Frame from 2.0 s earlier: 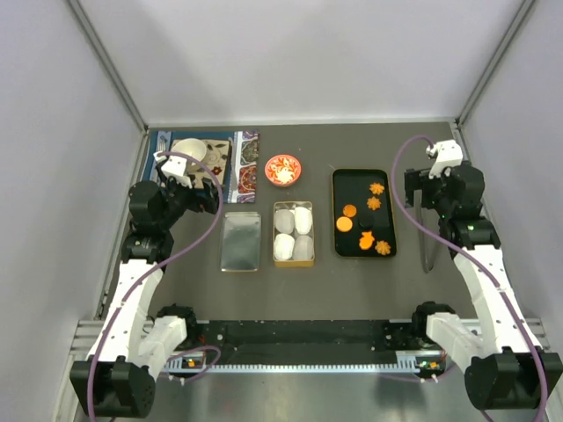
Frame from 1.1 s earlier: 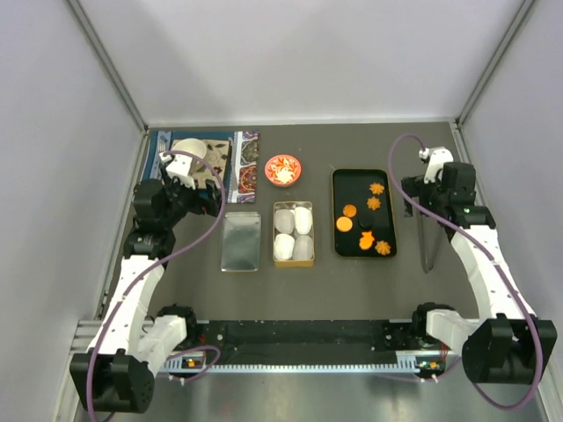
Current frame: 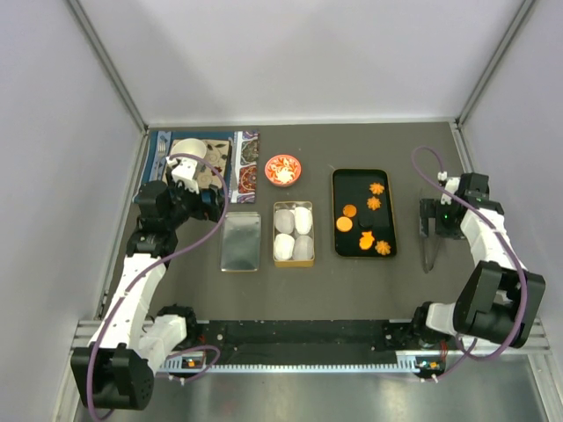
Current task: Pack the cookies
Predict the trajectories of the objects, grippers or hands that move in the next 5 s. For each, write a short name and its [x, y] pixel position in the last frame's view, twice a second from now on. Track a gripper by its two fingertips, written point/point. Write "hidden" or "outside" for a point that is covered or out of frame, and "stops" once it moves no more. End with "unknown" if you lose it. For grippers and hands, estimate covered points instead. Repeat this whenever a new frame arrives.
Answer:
metal tongs: [429, 234] [429, 234] [429, 234] [429, 232] [425, 221] [421, 208] [421, 207] [421, 206] [421, 205] [422, 203] [425, 192]
robot's right gripper: [423, 236]/[454, 237] [418, 241]/[448, 243] [415, 248]/[442, 250] [423, 247]/[441, 247] [420, 225]/[436, 223] [413, 219]/[431, 217] [413, 216]/[435, 213] [413, 214]/[433, 212] [414, 213]/[432, 211] [417, 212]/[425, 211] [421, 197]/[431, 196]

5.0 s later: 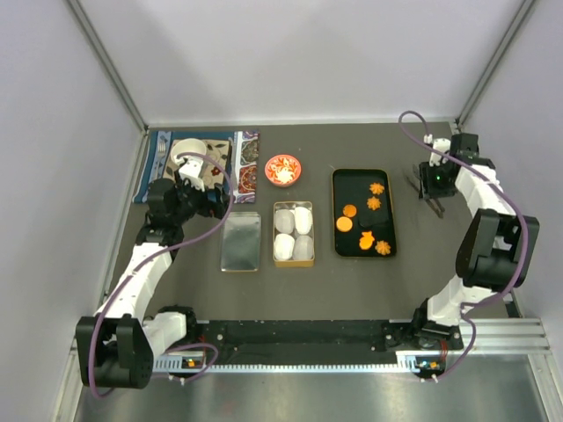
metal tongs: [425, 193] [421, 193] [416, 199] [409, 206] [398, 215] [395, 224] [398, 232] [397, 232] [396, 230] [398, 232] [398, 227]
robot's right gripper: [420, 198]/[430, 197] [426, 188]/[439, 186] [421, 197]/[434, 194] [407, 213]/[418, 209] [396, 220]/[406, 214] [395, 233]/[406, 226] [397, 239]/[408, 232] stops

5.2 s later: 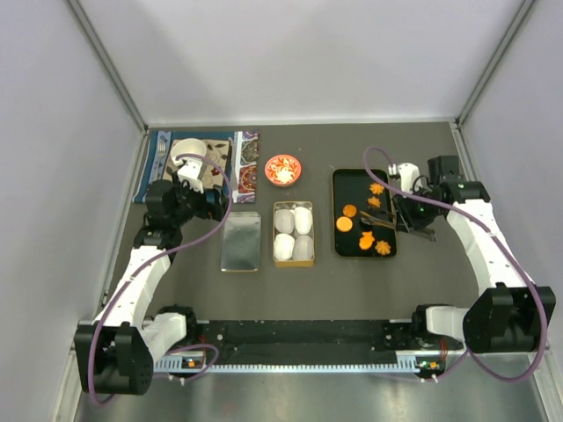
metal tongs: [398, 224] [383, 215] [350, 223] [340, 234] [338, 240] [340, 241] [340, 241] [341, 233] [357, 223] [379, 229] [383, 236]
round black cookie: [369, 212] [349, 204] [310, 219] [300, 235] [300, 244] [302, 246] [302, 252] stops
robot's right gripper: [398, 229]/[405, 225] [383, 220]/[389, 215] [350, 231]/[354, 224] [341, 242]/[345, 235] [340, 247]/[343, 239] [341, 248]/[344, 241] [340, 251]/[346, 238] [343, 241]/[347, 232] [360, 222]/[365, 215] [378, 237]/[384, 231] [383, 244]/[390, 236]

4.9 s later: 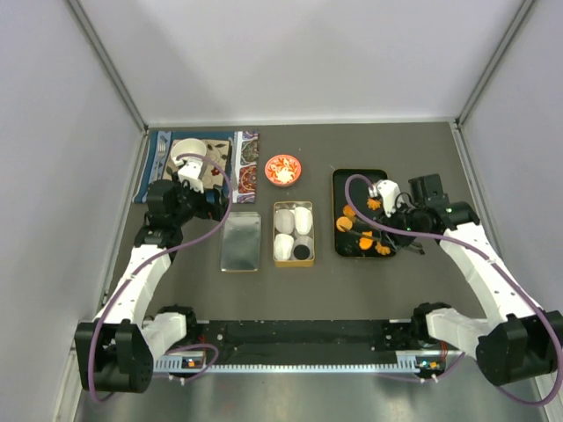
metal tongs: [383, 236] [382, 236] [382, 236] [383, 235] [381, 237] [380, 236] [380, 228] [382, 215] [349, 224] [328, 236] [323, 239]
round orange cookie: [344, 224] [344, 224] [344, 224] [345, 223] [344, 222] [343, 222] [344, 215] [343, 202] [309, 219] [289, 239] [285, 244]
robot's right gripper: [383, 243]/[390, 236] [383, 244]/[390, 237] [383, 243]/[390, 236] [383, 243]/[391, 236] [381, 244]/[389, 237] [380, 242]/[387, 236] [382, 238]/[387, 233] [383, 220]/[389, 215] [352, 227]/[355, 221] [330, 242]/[332, 235] [325, 242]/[328, 235]

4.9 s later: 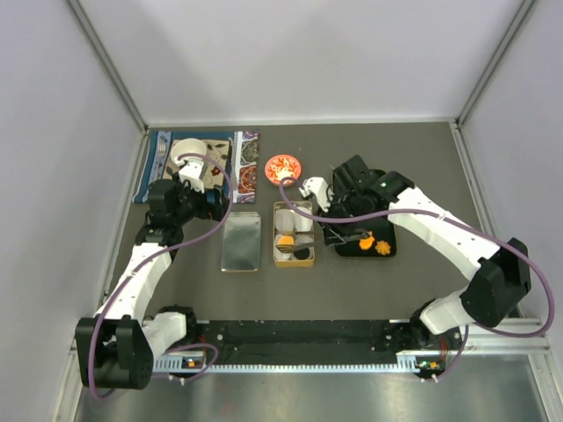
metal tongs: [324, 239] [322, 240] [321, 241] [326, 233] [351, 206] [383, 208] [400, 215] [403, 216] stops
robot's right gripper: [325, 242]/[328, 235] [323, 243]/[325, 236] [321, 247]/[326, 235] [321, 241]/[326, 228] [344, 210]/[351, 201] [385, 215]/[395, 208] [402, 221]/[412, 216] [402, 222]/[412, 218] [404, 223]/[413, 219] [402, 226]/[411, 222] [403, 225]/[410, 223]

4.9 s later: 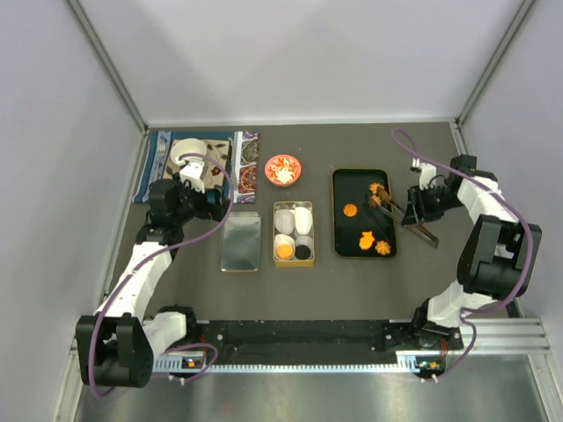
robot's right gripper: [403, 224]/[411, 223] [402, 227]/[410, 225] [402, 227]/[411, 225] [403, 233]/[413, 230] [402, 236]/[412, 233] [404, 236]/[412, 233] [410, 224]/[419, 220] [408, 223]/[417, 219] [402, 225]/[411, 221] [393, 226]/[401, 222] [395, 232]/[403, 227]

